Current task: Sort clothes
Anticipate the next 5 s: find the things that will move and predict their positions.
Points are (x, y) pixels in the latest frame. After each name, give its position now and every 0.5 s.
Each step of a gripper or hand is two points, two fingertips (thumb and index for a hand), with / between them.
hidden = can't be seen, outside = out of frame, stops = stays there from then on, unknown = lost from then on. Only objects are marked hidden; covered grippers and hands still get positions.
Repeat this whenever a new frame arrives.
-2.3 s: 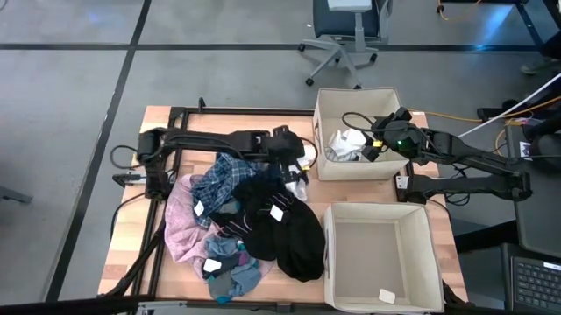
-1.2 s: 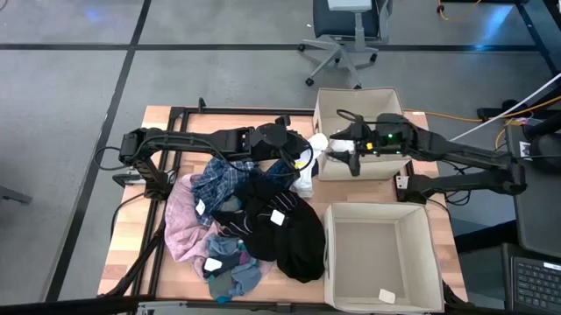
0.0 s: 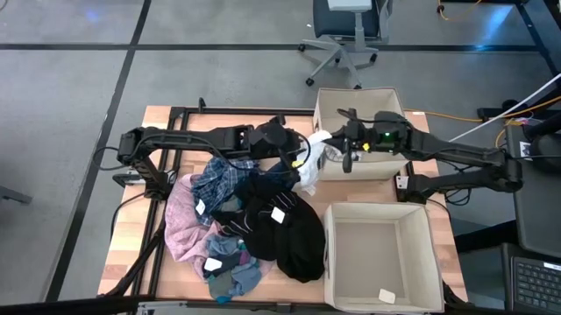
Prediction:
white cloth: (311, 161) (335, 138) (342, 134) (342, 135) (342, 134) (345, 131) (356, 126) (360, 128) (350, 139) (345, 144) (344, 145)
navy dotted garment: (280, 174) (296, 163) (301, 159) (300, 159) (297, 160) (292, 163) (289, 165) (287, 166) stops
blue plaid garment: (220, 183) (221, 176) (222, 169) (223, 169) (223, 169) (223, 168) (224, 167) stops
human hand: outside outside outside outside outside outside outside (510, 43)/(504, 46) (495, 32)/(489, 35) (484, 42)/(478, 48) (470, 62)/(464, 69)
robot's left gripper: (302, 142)/(303, 149) (287, 150)/(289, 158) (286, 147)/(288, 153) (297, 148)/(299, 160) (301, 152)/(301, 154) (276, 143)/(276, 143) (269, 151)/(270, 153) (271, 147)/(274, 157) (269, 148)/(272, 160) (268, 168)/(269, 181) (269, 198)/(270, 211)
robot's right gripper: (321, 138)/(321, 137) (349, 116)/(349, 115) (350, 118)/(350, 116) (349, 119)/(350, 117) (349, 119)/(350, 117) (358, 108)/(359, 107) (382, 90)/(384, 89) (370, 114)/(371, 112) (356, 126)/(369, 113) (348, 149)/(354, 134) (338, 162)/(340, 145)

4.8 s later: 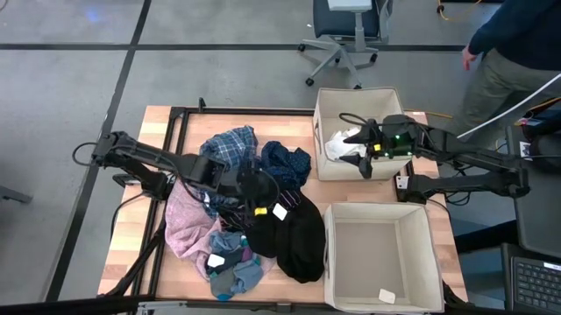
black striped sock: (283, 206) (283, 206) (284, 196) (289, 182) (294, 168) (304, 159) (344, 129) (347, 127) (343, 132) (341, 134) (340, 136)
human hand: (472, 61)/(466, 70) (466, 65)/(460, 67) (451, 28)/(443, 26) outside outside (280, 16)/(274, 17) outside (140, 21)/(134, 25) outside outside outside
robot's left gripper: (270, 188)/(270, 202) (271, 204)/(271, 215) (281, 189)/(281, 189) (291, 164)/(291, 165) (292, 159)/(293, 160) (290, 154)/(292, 164) (261, 156)/(264, 168) (255, 164)/(258, 175) (247, 182)/(249, 194) (237, 210)/(238, 222) (237, 216)/(238, 223)
robot's right gripper: (340, 159)/(343, 143) (336, 164)/(338, 147) (330, 167)/(330, 149) (308, 175)/(306, 156) (300, 168)/(299, 159) (304, 156)/(304, 156) (353, 113)/(354, 112) (356, 118)/(359, 115) (349, 128)/(361, 114) stops

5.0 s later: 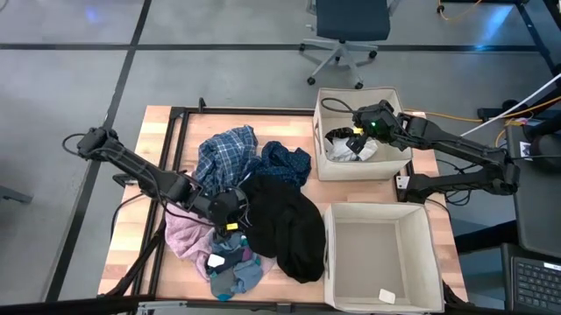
black striped sock: (238, 217) (243, 210) (265, 177) (270, 170) (275, 164) (281, 160) (307, 143) (359, 124) (372, 136) (373, 150) (375, 152)
robot's left gripper: (237, 216)/(238, 223) (243, 206)/(244, 207) (266, 172)/(266, 172) (276, 162)/(276, 162) (277, 159)/(277, 159) (277, 158)/(277, 159) (267, 156)/(269, 167) (257, 160)/(260, 170) (256, 166)/(259, 176) (251, 179)/(254, 190) (251, 202)/(253, 212)
robot's right gripper: (349, 129)/(361, 115) (349, 127)/(361, 113) (322, 150)/(322, 131) (299, 172)/(296, 150) (282, 172)/(280, 155) (281, 157)/(281, 154) (314, 134)/(314, 133) (370, 114)/(371, 112) (368, 122)/(374, 116) (351, 138)/(362, 122) (315, 175)/(314, 156)

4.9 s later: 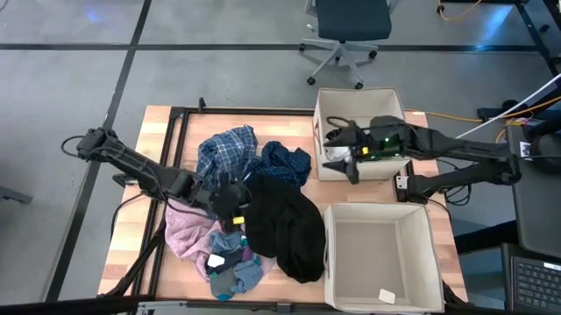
navy dotted garment: (284, 164) (284, 164) (284, 164) (284, 164) (284, 164) (280, 170) (279, 173) stops
large black garment: (284, 229) (284, 229) (284, 229) (285, 226) (286, 222) (288, 198) (303, 171) (327, 137) (329, 140) (332, 143) (333, 145)
robot's left gripper: (251, 198)/(253, 208) (243, 209)/(244, 219) (238, 207)/(240, 217) (238, 202)/(240, 212) stops
robot's right gripper: (322, 167)/(323, 148) (285, 206)/(283, 185) (281, 220)/(279, 201) (278, 212)/(277, 204) (278, 191)/(278, 190) (300, 138)/(300, 137) (341, 73)/(342, 72) (414, 4)/(416, 3) (392, 53)/(393, 53) (363, 107)/(364, 106) (360, 112)/(369, 103)

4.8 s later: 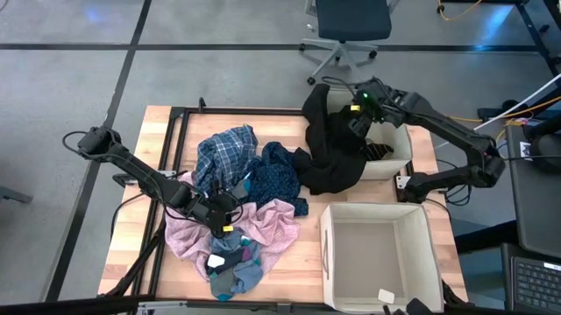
large black garment: (333, 145) (333, 145) (334, 144) (334, 143) (335, 143) (334, 133) (333, 117) (347, 117) (352, 122) stops
robot's right gripper: (360, 113)/(364, 109) (346, 115)/(356, 101) (304, 166)/(303, 148) (315, 172)/(312, 157) (317, 173)/(315, 162) (311, 163)/(311, 161) (325, 102)/(326, 101) (389, 73)/(389, 73) (377, 112)/(378, 111) (366, 127)/(375, 119) (359, 119)/(372, 109)

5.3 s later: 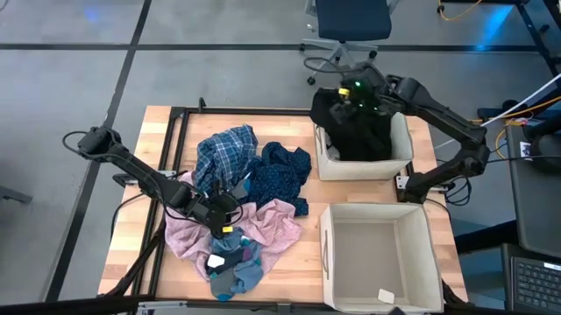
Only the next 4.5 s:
large black garment: (354, 125) (354, 126) (354, 127) (354, 127) (354, 127) (353, 127) (354, 126) (355, 126) (359, 130) (360, 135)
robot's right gripper: (335, 102)/(348, 91) (321, 99)/(333, 88) (326, 96)/(331, 92) (330, 94)/(330, 94) (357, 92)/(357, 91) (332, 94)/(341, 86) (326, 99)/(333, 89) (330, 93)/(331, 92) (368, 102)/(368, 101) (374, 118)/(381, 113)

